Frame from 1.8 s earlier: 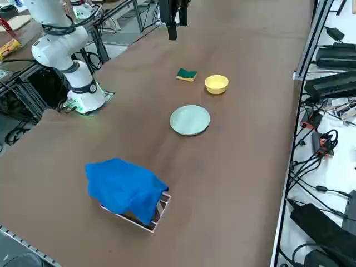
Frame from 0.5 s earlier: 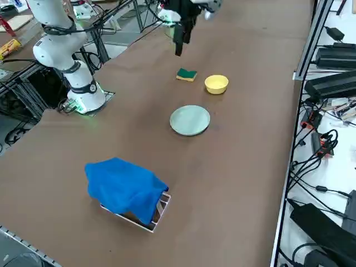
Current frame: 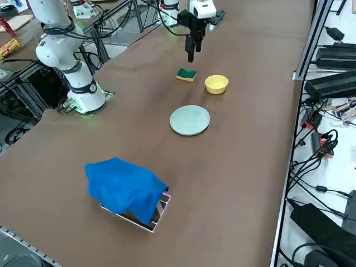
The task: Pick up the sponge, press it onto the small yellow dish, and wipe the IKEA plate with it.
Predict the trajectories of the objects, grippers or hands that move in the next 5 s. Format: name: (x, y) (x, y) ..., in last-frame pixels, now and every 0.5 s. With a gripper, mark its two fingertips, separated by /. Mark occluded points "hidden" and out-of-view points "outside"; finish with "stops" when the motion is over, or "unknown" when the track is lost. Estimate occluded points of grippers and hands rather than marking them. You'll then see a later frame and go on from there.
green and yellow sponge: (186, 75) (186, 75) (186, 75) (186, 75) (186, 75) (186, 75) (187, 75) (190, 72) (197, 68) (202, 71) (207, 74)
gripper: (190, 62)/(198, 52) (189, 70)/(196, 60) (186, 70)/(193, 61) (184, 75)/(191, 66) (182, 78)/(188, 69) (182, 79)/(187, 71) (184, 78)/(186, 75) (186, 76)/(187, 74) (196, 66)/(198, 65) (204, 67)/(205, 66) (209, 75)/(210, 73)

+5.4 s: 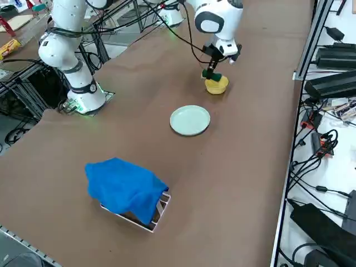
green and yellow sponge: (211, 77) (212, 79) (212, 82) (214, 83) (215, 84) (215, 84) (215, 84) (218, 74) (215, 75) (210, 81) (194, 103)
gripper: (208, 78)/(209, 75) (208, 81)/(209, 78) (210, 83)/(211, 81) (211, 85)/(212, 82) (212, 85)/(213, 83) (212, 85)/(213, 83) (212, 85)/(213, 83) (216, 77)/(217, 74) (214, 67)/(215, 64) (206, 84)/(208, 81) (187, 110)/(189, 107)

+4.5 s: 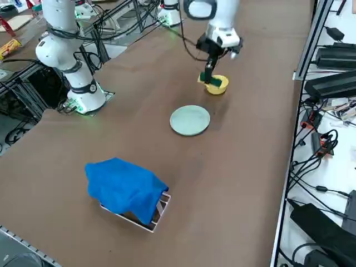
green and yellow sponge: (210, 81) (194, 103) (185, 115) (185, 117) (183, 122) (185, 127) (192, 127) (196, 122) (200, 118) (198, 116) (190, 117)
gripper: (206, 84)/(208, 81) (187, 110)/(189, 107) (181, 116)/(182, 113) (182, 117)/(183, 114) (180, 126)/(181, 123) (182, 132)/(183, 129) (191, 134)/(192, 131) (199, 129)/(200, 126) (203, 120)/(204, 117) (197, 116)/(198, 113) (189, 116)/(190, 113)

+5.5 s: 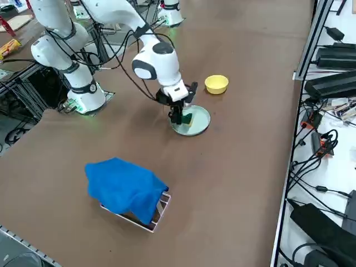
green and yellow sponge: (181, 118) (185, 121) (188, 124) (194, 118) (200, 110) (196, 89) (193, 69) (189, 66) (185, 69) (181, 73) (180, 73)
gripper: (180, 123)/(181, 120) (178, 128)/(179, 125) (185, 130)/(186, 127) (195, 122)/(195, 119) (197, 113)/(198, 110) (194, 91)/(196, 88) (190, 70)/(191, 67) (184, 68)/(186, 65) (179, 74)/(181, 71) (178, 77)/(181, 70) (183, 75)/(189, 63)

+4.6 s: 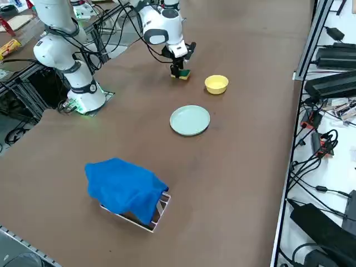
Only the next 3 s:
gripper: (178, 77)/(182, 70) (187, 72)/(193, 60) (206, 53)/(213, 41) (206, 41)/(217, 28) (193, 43)/(206, 31) (170, 33)/(183, 22) (169, 35)/(182, 24)

